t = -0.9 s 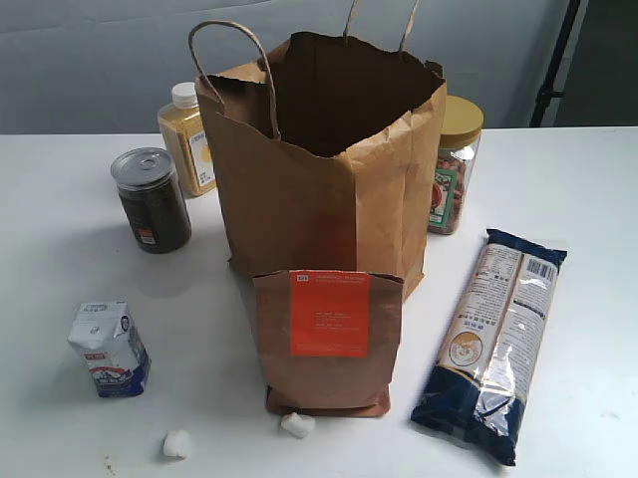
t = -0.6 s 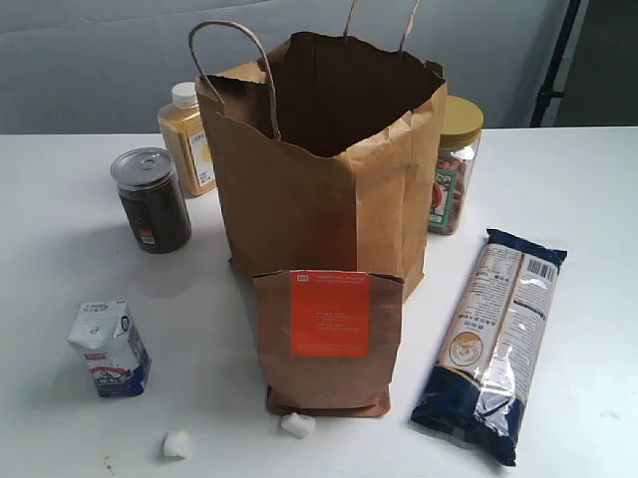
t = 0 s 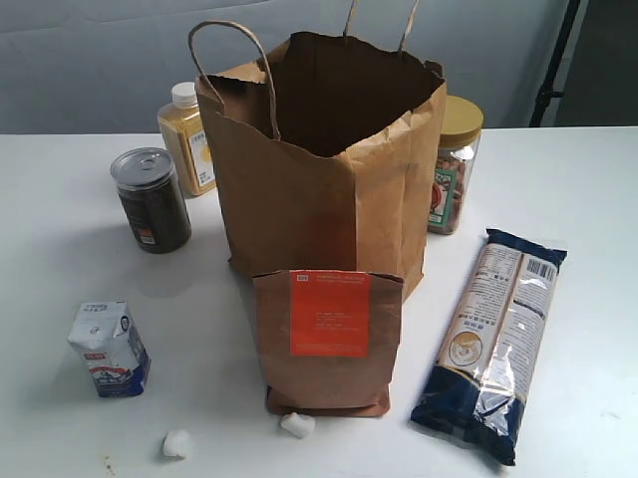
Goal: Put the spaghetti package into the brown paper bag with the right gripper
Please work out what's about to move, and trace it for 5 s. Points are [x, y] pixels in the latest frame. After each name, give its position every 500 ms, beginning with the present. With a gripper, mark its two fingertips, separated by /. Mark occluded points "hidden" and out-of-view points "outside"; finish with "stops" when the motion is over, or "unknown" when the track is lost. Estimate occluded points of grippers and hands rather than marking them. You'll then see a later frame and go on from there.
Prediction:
blue and clear spaghetti package: [491, 344] [491, 344] [491, 344] [496, 342] [563, 259] [593, 143] [516, 27] [434, 28] [382, 55] [354, 95] hidden
brown paper bag with handles: [325, 169] [325, 169] [325, 169] [325, 169] [325, 169] [325, 169] [325, 169] [325, 169] [327, 170] [339, 175] [327, 194]
robot's right gripper: outside [546, 290]/[626, 315] [467, 312]/[553, 338] [484, 327]/[530, 339] [519, 306]/[556, 322] outside outside outside [357, 8]/outside [321, 86]/[359, 63] [308, 16]/[349, 3]

